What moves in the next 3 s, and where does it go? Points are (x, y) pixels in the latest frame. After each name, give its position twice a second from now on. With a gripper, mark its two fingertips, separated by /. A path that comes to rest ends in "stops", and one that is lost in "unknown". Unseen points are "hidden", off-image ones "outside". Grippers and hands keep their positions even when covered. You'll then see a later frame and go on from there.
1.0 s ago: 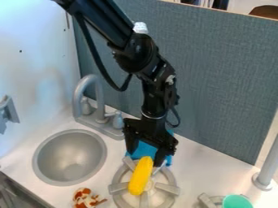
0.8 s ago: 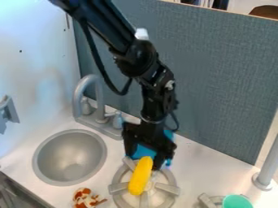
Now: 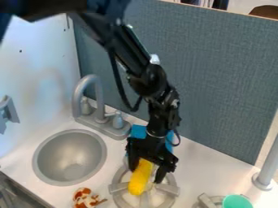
yellow toy corn cob: (141, 175) (140, 176) (137, 170) hidden hidden hidden (163, 206)
black robot gripper: (132, 171)/(157, 183) (129, 176)/(149, 188) (126, 172)/(146, 182) outside outside outside (140, 206)/(173, 206)

